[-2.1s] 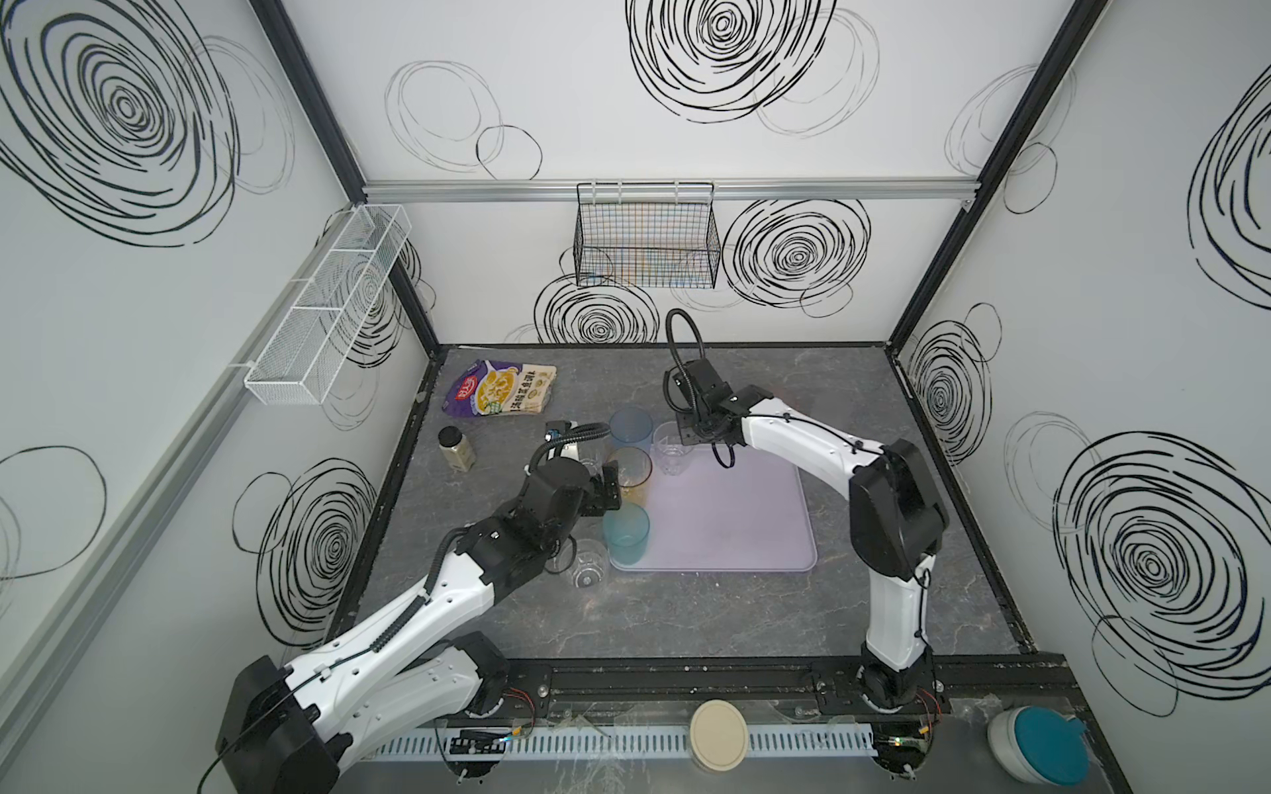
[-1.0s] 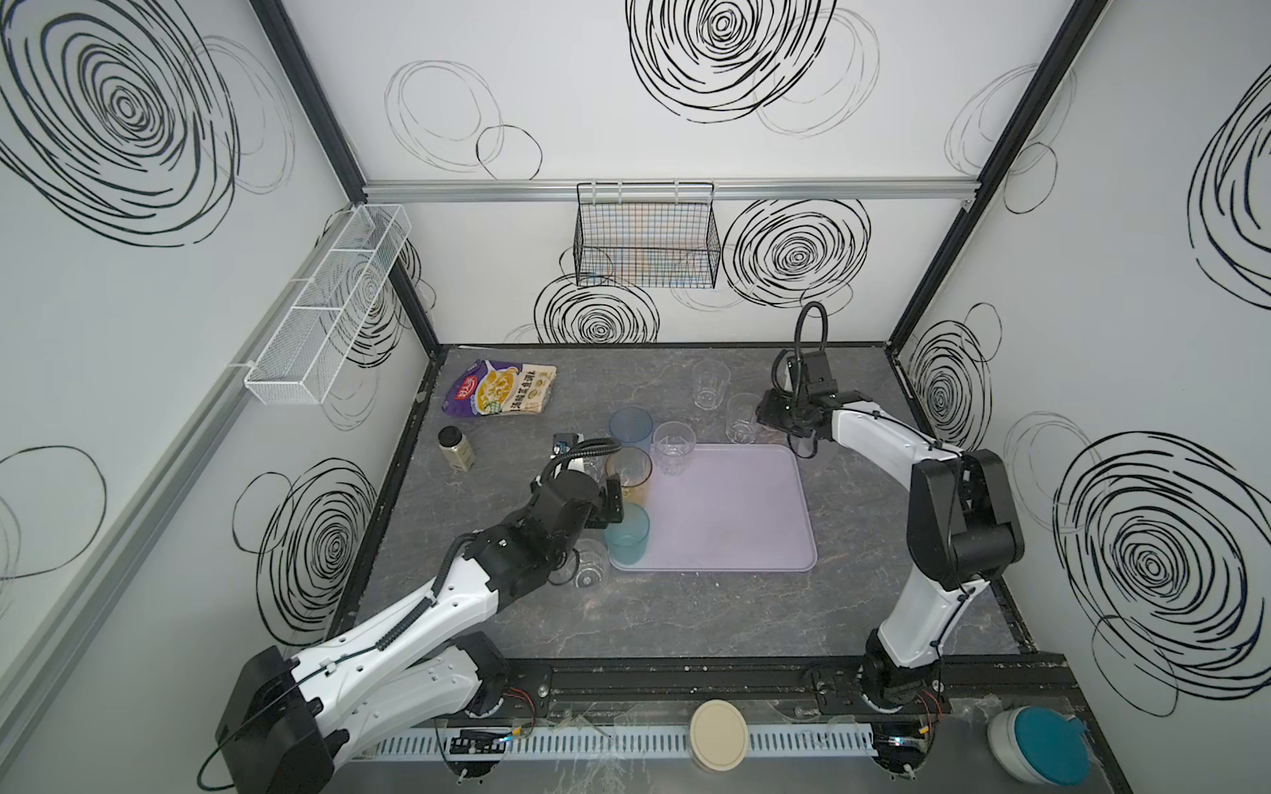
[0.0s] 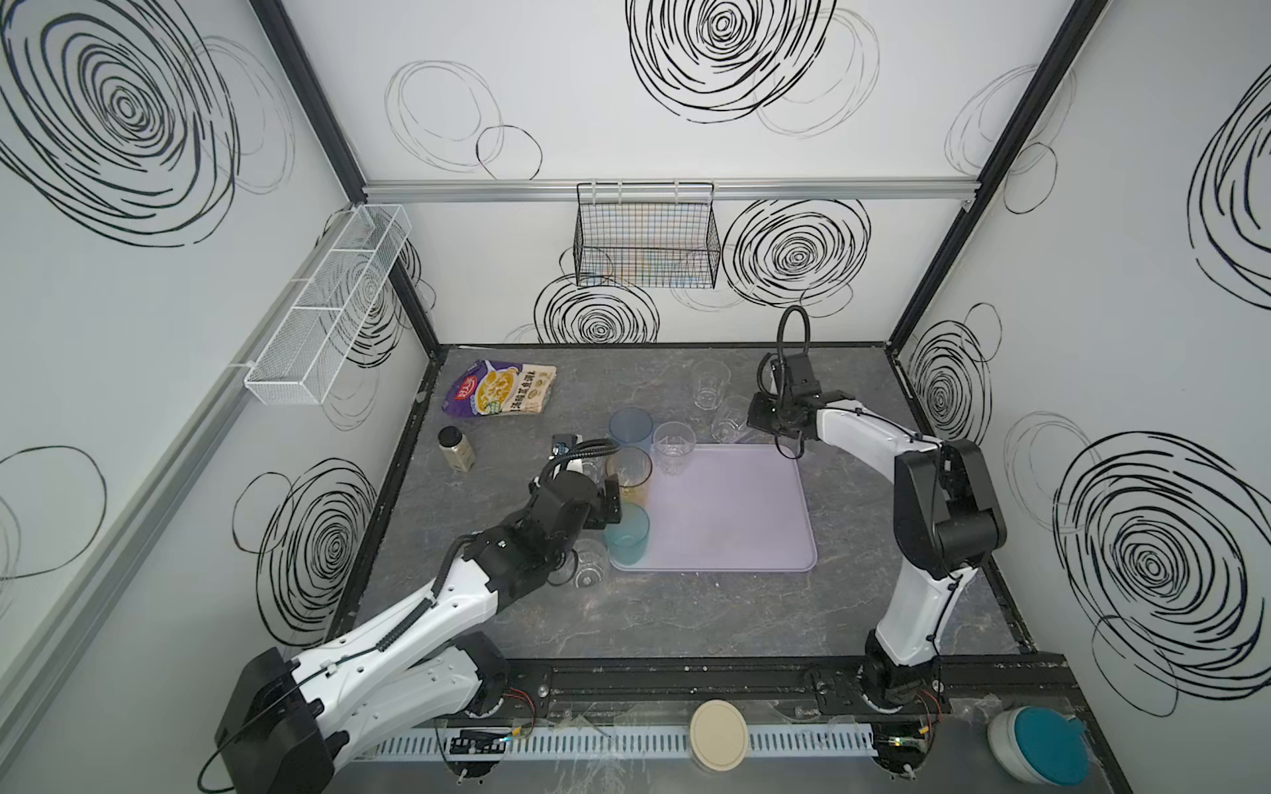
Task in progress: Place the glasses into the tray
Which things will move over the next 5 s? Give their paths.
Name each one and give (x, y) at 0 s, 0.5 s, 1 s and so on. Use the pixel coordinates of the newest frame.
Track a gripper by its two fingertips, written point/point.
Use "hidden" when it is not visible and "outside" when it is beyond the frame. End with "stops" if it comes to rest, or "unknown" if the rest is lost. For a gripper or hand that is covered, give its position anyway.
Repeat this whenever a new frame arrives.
clear glass: (733, 417) (726, 431) (699, 463) (671, 486) stops
left gripper: (614, 478)/(614, 516) (594, 466)/(597, 501) (579, 460)/(585, 495) (577, 463)/(583, 498) (577, 464)/(582, 500) (579, 469)/(584, 505) (581, 470)/(586, 506) (619, 486)/(616, 522) (638, 494)/(632, 530) stops
right gripper: (753, 409)/(749, 423) (743, 423)/(743, 438) (711, 455)/(715, 470) (679, 475)/(685, 491) (685, 470)/(691, 486) (685, 470)/(691, 486) (686, 460)/(694, 481) (732, 399)/(731, 421) (741, 367)/(735, 388) (730, 369)/(725, 386) (723, 376)/(720, 391)

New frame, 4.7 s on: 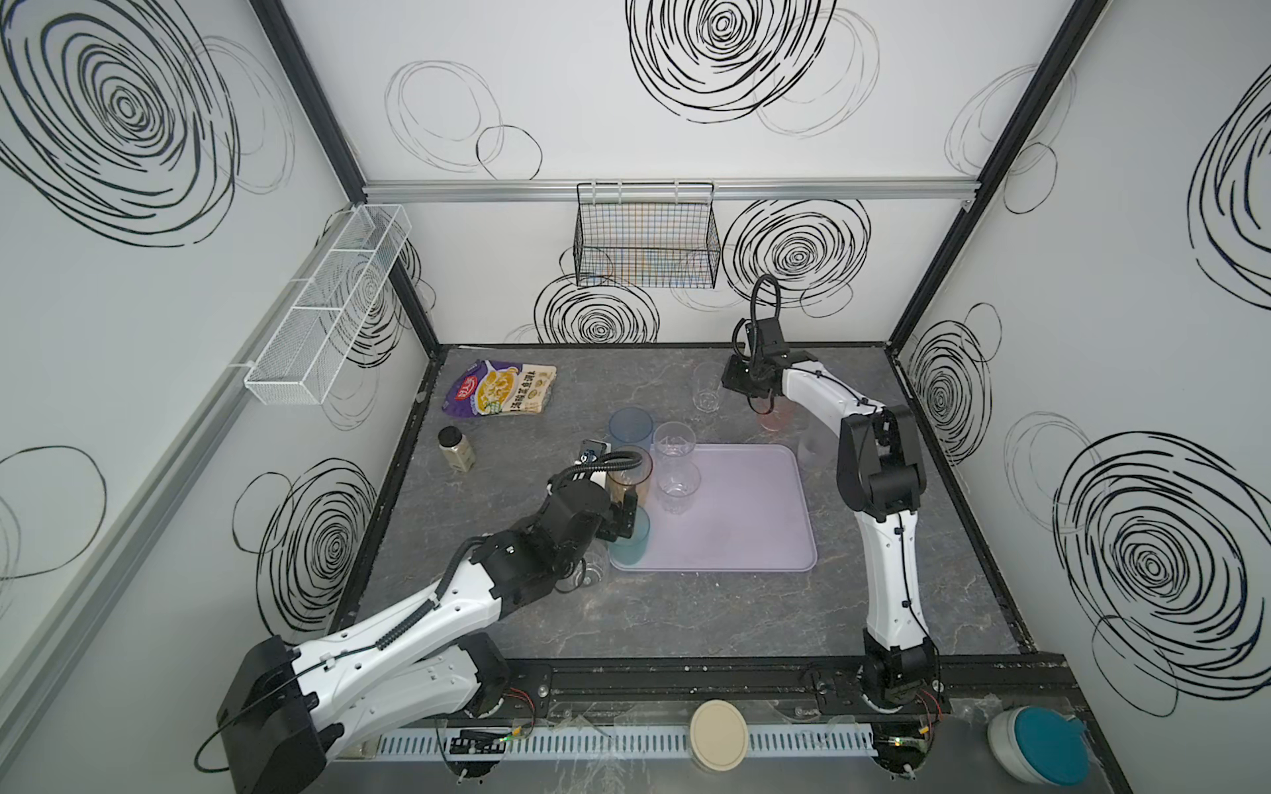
clear glass: (709, 387) (704, 395) (708, 433) (714, 483) (706, 515) (686, 532) (680, 536) (682, 536) hidden hidden (683, 536)
left gripper: (633, 494)/(628, 532) (626, 494)/(621, 530) (612, 490)/(610, 526) (595, 483)/(596, 521) (591, 485)/(593, 522) (596, 494)/(598, 530) (596, 496)/(598, 532) (568, 469)/(574, 504) (537, 471)/(549, 505) (498, 478)/(512, 514) (500, 470)/(515, 505)
right gripper: (727, 371)/(723, 387) (721, 379)/(718, 393) (722, 420)/(722, 435) (727, 473)/(729, 489) (717, 507)/(722, 523) (695, 524)/(701, 539) (686, 527)/(694, 545) (675, 500)/(686, 523) (618, 533)/(633, 556) (568, 586)/(590, 609) (561, 591)/(579, 608)

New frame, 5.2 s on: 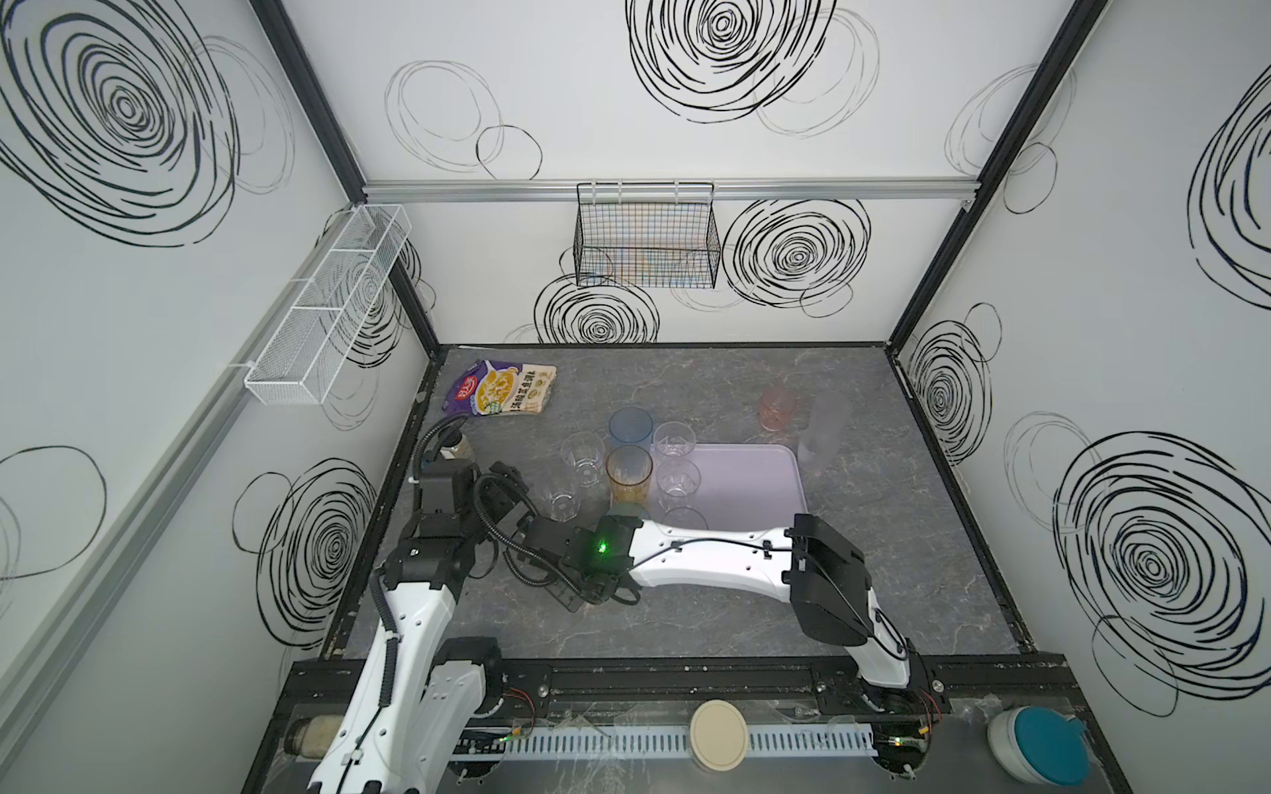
left gripper: (500, 466)/(516, 500) (511, 449)/(527, 481) (514, 411)/(530, 441) (588, 452)/(591, 485) (636, 482)/(634, 519) (640, 486)/(638, 524) (637, 486)/(635, 524) (634, 486)/(632, 524) (613, 477)/(613, 513) (587, 466)/(590, 500) (561, 455)/(567, 487)
right gripper: (558, 594)/(574, 607) (548, 564)/(562, 578) (611, 461)/(621, 477) (707, 421)/(713, 437) (724, 432)/(730, 448) (709, 442)/(715, 458) (703, 444)/(710, 460) (696, 446)/(704, 462) (704, 445)/(713, 463) (715, 442)/(724, 463) (727, 439)/(736, 463)

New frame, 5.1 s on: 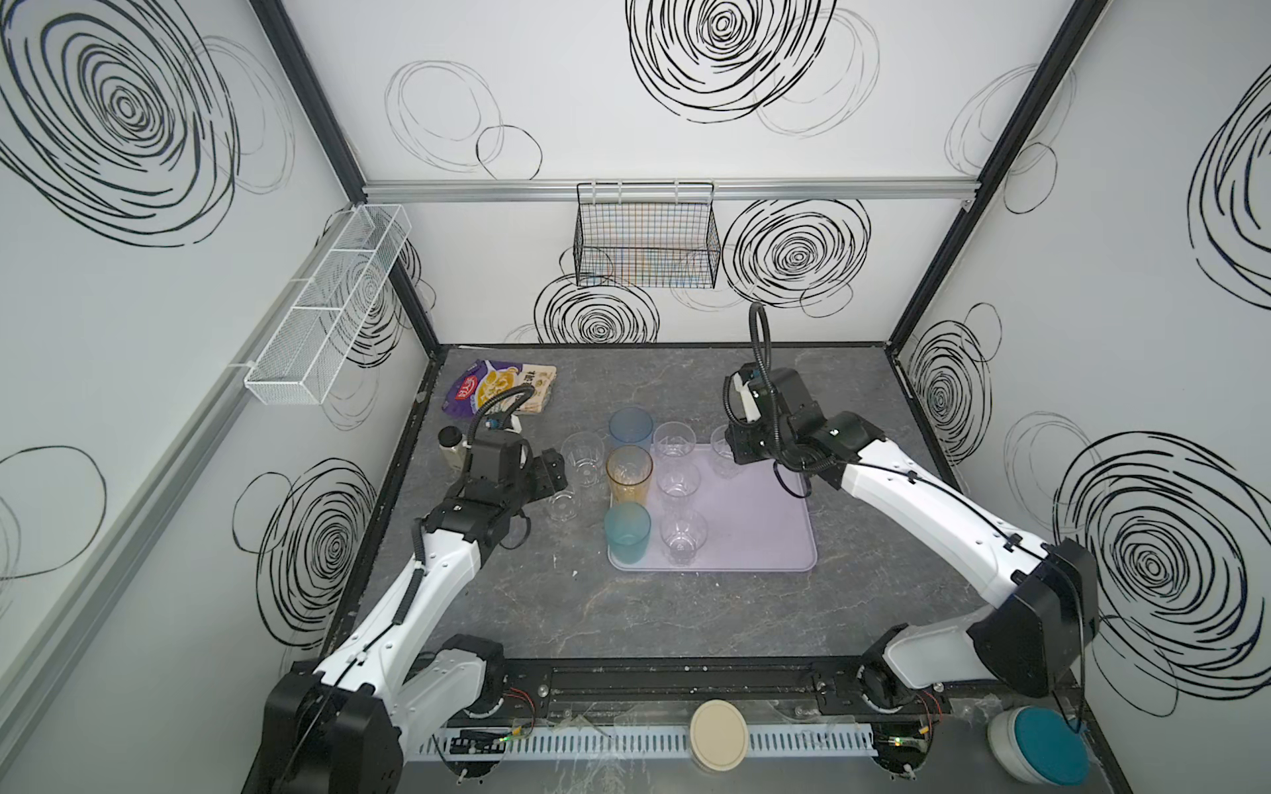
clear glass: (560, 494) (560, 494) (560, 494) (556, 482) (609, 451) (757, 482) (750, 494) (742, 497) (738, 499) stops
left gripper: (556, 453)/(562, 484) (546, 464)/(550, 492) (550, 478)/(552, 496) (548, 474)/(550, 490) (602, 453)/(601, 470) (760, 472)/(750, 490) (754, 485)/(744, 500) (747, 487)/(737, 503) (747, 490)/(732, 508) (749, 483)/(731, 504) (705, 461)/(691, 491)
right gripper: (729, 439)/(739, 463) (727, 449)/(737, 472) (725, 455)/(737, 480) (723, 457)/(737, 482) (749, 440)/(760, 466) (834, 417)/(835, 443) (819, 437)/(825, 463) (807, 445)/(815, 471) (801, 450)/(809, 476) (784, 463)/(792, 488) (748, 495)/(759, 520)

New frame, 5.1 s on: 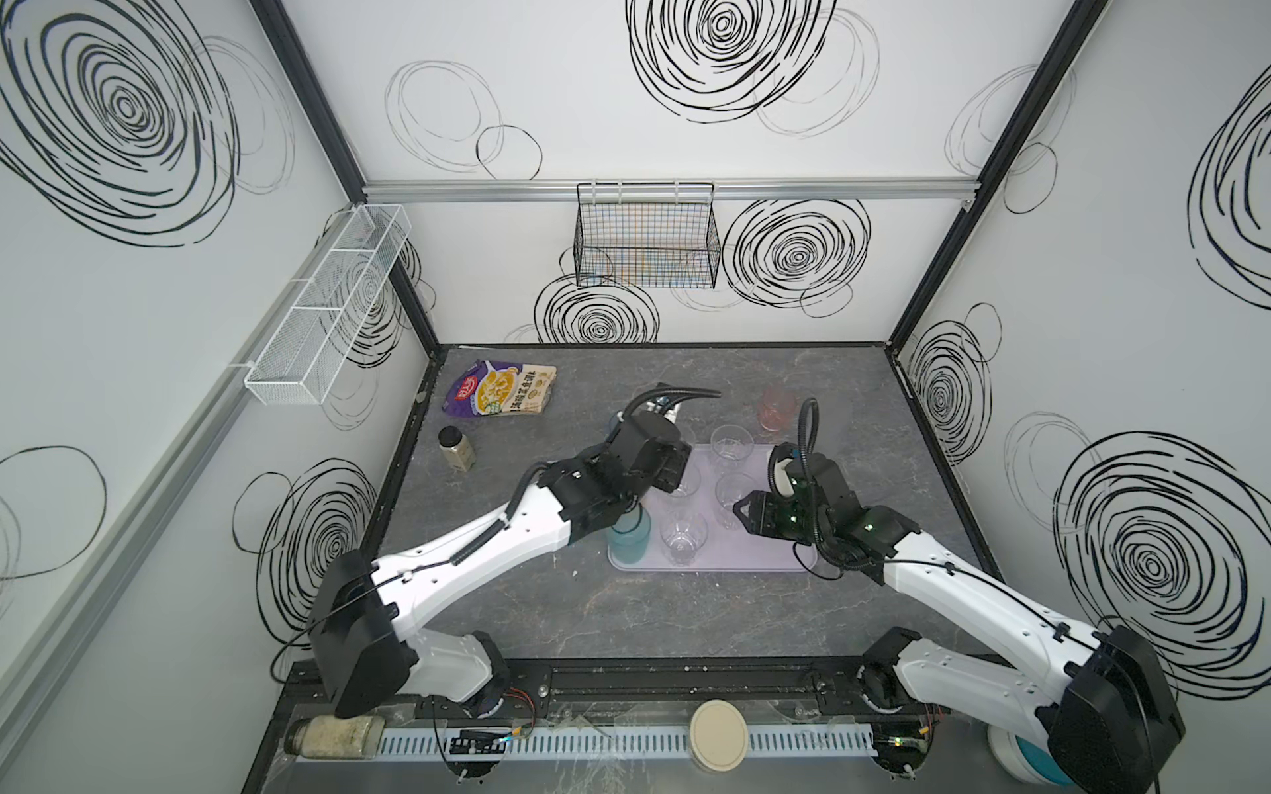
clear glass: (586, 457) (586, 457) (586, 457) (586, 457) (586, 457) (584, 452) (571, 433) (626, 418) (750, 553) (744, 546) (738, 538)
left gripper: (685, 453)/(673, 486) (631, 448)/(626, 483) (578, 443)/(580, 479) (556, 425)/(560, 456) (571, 428)/(572, 455) (574, 437)/(574, 453) (563, 426)/(563, 442) (616, 422)/(615, 439) (754, 543)/(740, 561) (748, 537)/(734, 554) (745, 529)/(729, 547)
right gripper: (737, 506)/(749, 530) (731, 502)/(739, 526) (725, 497)/(731, 521) (725, 481)/(735, 509) (725, 485)/(735, 513) (727, 490)/(737, 518) (734, 486)/(743, 514) (778, 458)/(784, 486) (802, 457)/(808, 483) (799, 462)/(805, 488) (794, 467)/(800, 493)

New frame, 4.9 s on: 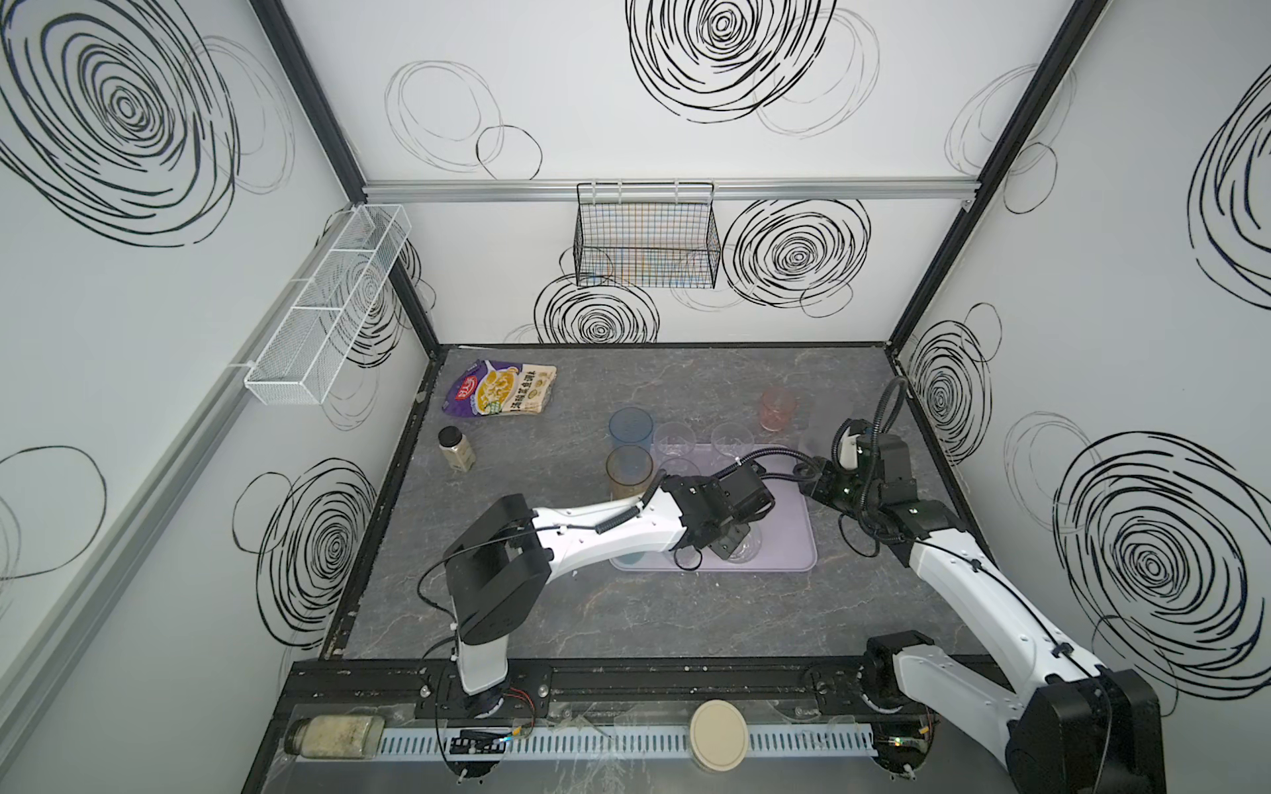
frosted glass: (818, 437) (818, 437) (818, 437) (818, 437) (818, 437) (818, 437) (818, 437) (822, 428) (826, 397) (783, 419) (770, 451)
left gripper: (743, 532)/(729, 548) (753, 520)/(731, 544) (659, 437)/(651, 474) (576, 431)/(580, 467) (598, 461)/(601, 496) (613, 484)/(615, 520) (602, 484)/(606, 518) stops
right gripper: (796, 466)/(802, 492) (788, 468)/(794, 494) (767, 468)/(776, 494) (765, 460)/(773, 486) (812, 435)/(810, 458) (850, 411)/(840, 430) (848, 399)/(839, 414) (844, 401)/(836, 416) (839, 389)/(832, 404) (792, 412)/(789, 430) (775, 441)/(775, 459)

